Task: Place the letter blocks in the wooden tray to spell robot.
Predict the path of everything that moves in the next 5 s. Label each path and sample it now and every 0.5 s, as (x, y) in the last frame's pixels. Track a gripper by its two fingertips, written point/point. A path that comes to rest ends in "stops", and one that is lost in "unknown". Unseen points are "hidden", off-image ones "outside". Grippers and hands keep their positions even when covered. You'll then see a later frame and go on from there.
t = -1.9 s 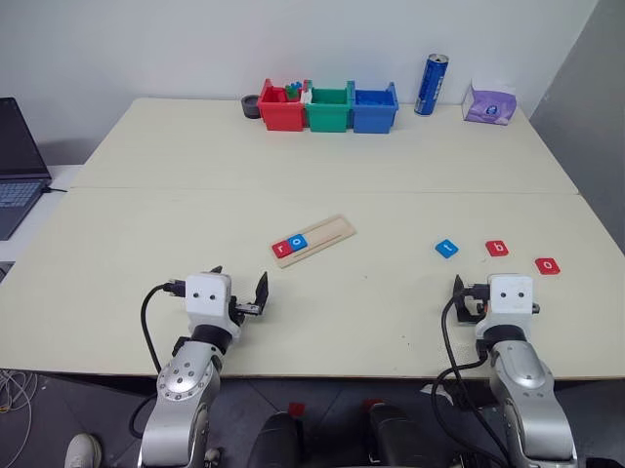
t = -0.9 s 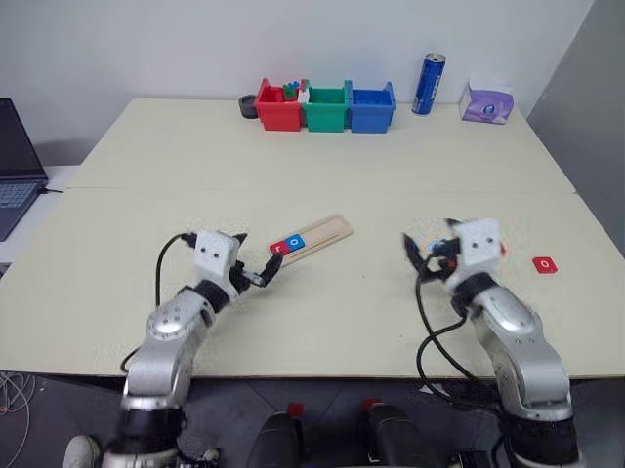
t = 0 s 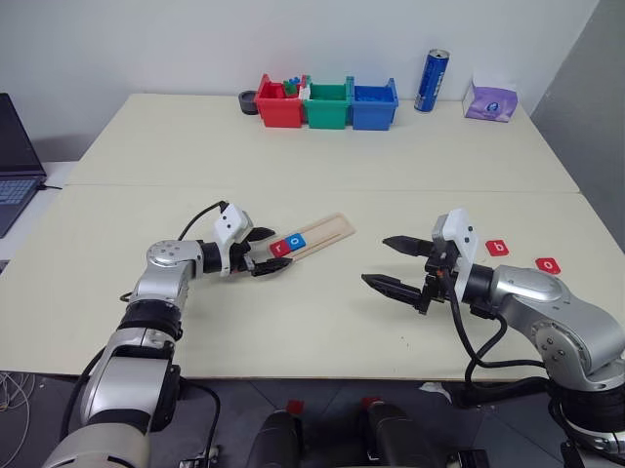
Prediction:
wooden tray: (312, 240) (313, 240) (323, 243) (371, 265) (387, 273) stops
red letter r block: (282, 249) (282, 248) (291, 250) (334, 264) (350, 270) stops
blue letter o block: (297, 242) (297, 241) (308, 244) (354, 263) (369, 270) stops
left gripper: (275, 232)/(293, 259) (282, 235)/(298, 263) (293, 238)/(306, 264) (342, 251)/(347, 283) (358, 256)/(361, 290) (361, 254)/(364, 288) (363, 250)/(365, 288) (329, 260)/(336, 299) (319, 257)/(333, 295) (318, 250)/(339, 288) (324, 255)/(345, 296)
right gripper: (361, 276)/(382, 241) (361, 272)/(384, 238) (370, 271)/(394, 238) (406, 286)/(430, 253) (420, 294)/(446, 261) (419, 291)/(446, 258) (417, 289)/(443, 256) (424, 291)/(452, 263) (435, 281)/(467, 258) (447, 267)/(482, 251) (456, 257)/(494, 246)

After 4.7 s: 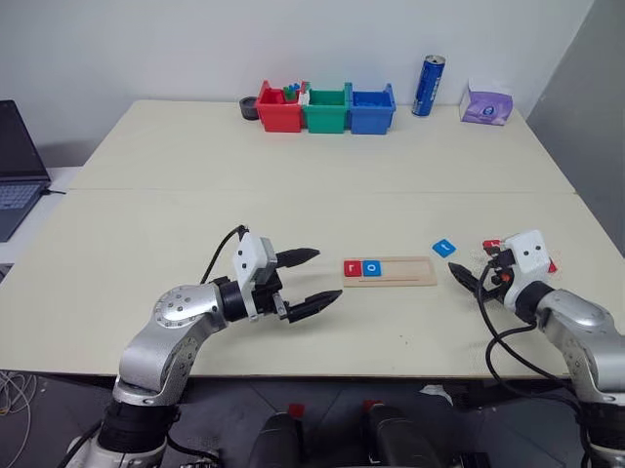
red letter b block: (497, 249) (497, 249) (499, 249) (493, 267) (476, 299) (475, 304) (475, 303) (474, 302) (455, 292) (426, 281) (397, 269)
left gripper: (320, 252)/(343, 291) (326, 258)/(347, 299) (331, 263)/(351, 306) (331, 267)/(351, 310) (332, 273)/(351, 316) (333, 275)/(351, 319) (334, 283)/(348, 328) (335, 290)/(346, 337) (332, 289)/(343, 336) (330, 282)/(342, 328) (328, 275)/(342, 320)
right gripper: (448, 262)/(484, 248) (461, 254)/(501, 245) (477, 248)/(514, 245) (481, 269)/(504, 267) (460, 299)/(491, 296) (456, 302)/(493, 297) (460, 307)/(485, 293) (465, 312)/(476, 288) (449, 301)/(456, 284) (421, 290)/(426, 272) (393, 279)/(397, 261)

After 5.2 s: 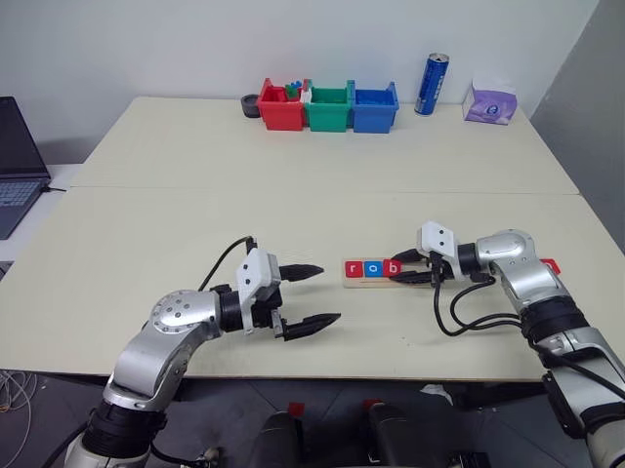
left gripper: (324, 270)/(341, 314) (323, 265)/(340, 310) (322, 260)/(339, 305) (321, 259)/(339, 302) (321, 258)/(339, 301) (320, 260)/(338, 303) (319, 260)/(337, 304) (323, 260)/(340, 304) (330, 260)/(346, 304) (333, 258)/(349, 303) (334, 258)/(350, 304)
right gripper: (388, 277)/(391, 258) (388, 279)/(391, 254) (389, 280)/(391, 249) (395, 278)/(398, 244) (392, 276)/(394, 262) (389, 276)/(390, 273) (398, 269)/(399, 265) (442, 258)/(463, 255) (507, 248)/(561, 249) (524, 258)/(568, 259) (531, 264)/(562, 263)

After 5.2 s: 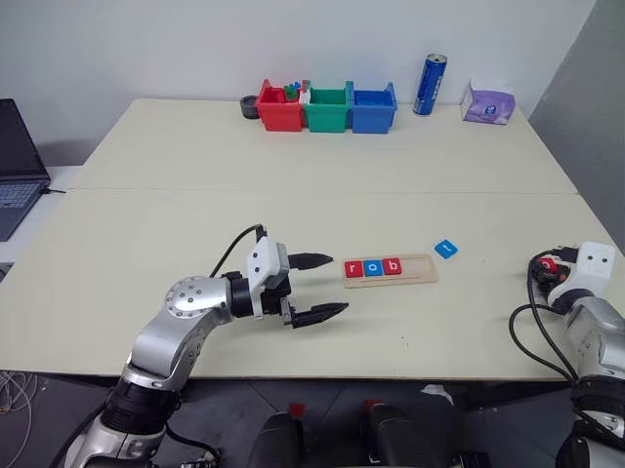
red letter o block: (547, 265) (515, 277) (470, 299) (470, 300) (468, 298) (468, 298) (452, 288) (432, 275) (412, 261) stops
right gripper: (535, 264)/(559, 262) (503, 279)/(526, 276) (457, 300)/(482, 298) (454, 287)/(488, 263) (476, 306)/(487, 266) (463, 316)/(470, 282) (444, 298)/(450, 274) (425, 285)/(429, 263) (406, 271)/(409, 252) (406, 263)/(408, 247) (406, 253)/(407, 241)

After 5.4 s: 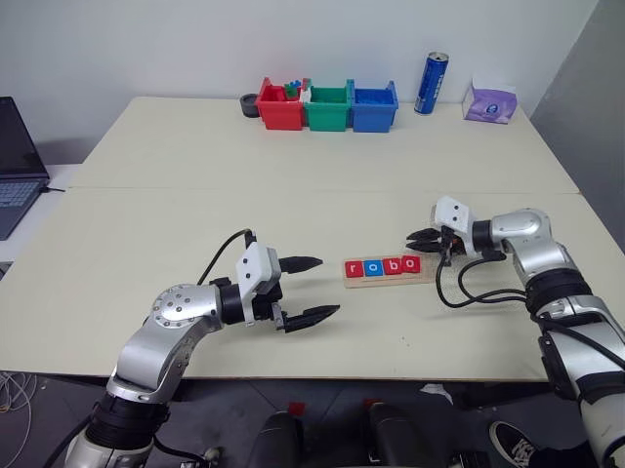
right gripper: (405, 245)/(406, 237) (402, 248)/(403, 245) (400, 254)/(401, 251) (404, 254)/(405, 251) (413, 249)/(414, 246) (417, 255)/(418, 252) (415, 250)/(416, 247) (391, 245)/(392, 242) (372, 249)/(373, 246) (375, 240)/(376, 238) (450, 232)/(466, 219)

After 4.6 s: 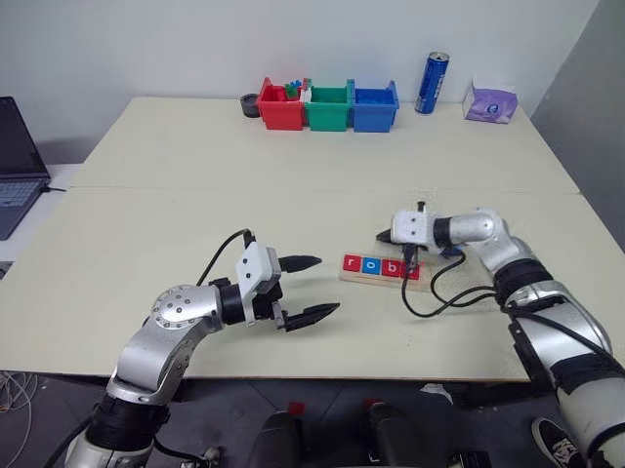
blue letter t block: (446, 249) (446, 249) (446, 249) (446, 249) (449, 265) (453, 292) (457, 308) (457, 308) (457, 308) (454, 306) (444, 287)
left gripper: (322, 259)/(340, 303) (327, 262)/(345, 307) (330, 262)/(346, 306) (330, 264)/(346, 309) (330, 264)/(346, 309) (329, 262)/(346, 307) (331, 259)/(347, 304) (334, 261)/(350, 306) (335, 266)/(349, 313) stops
right gripper: (376, 238)/(377, 235) (469, 231)/(488, 215) (440, 238)/(471, 224) (428, 251)/(461, 238) (432, 267)/(461, 259) (442, 294)/(465, 289) (442, 309)/(474, 306) (452, 312)/(472, 279) (453, 322)/(460, 284) (453, 318)/(457, 295) (444, 297)/(449, 279)

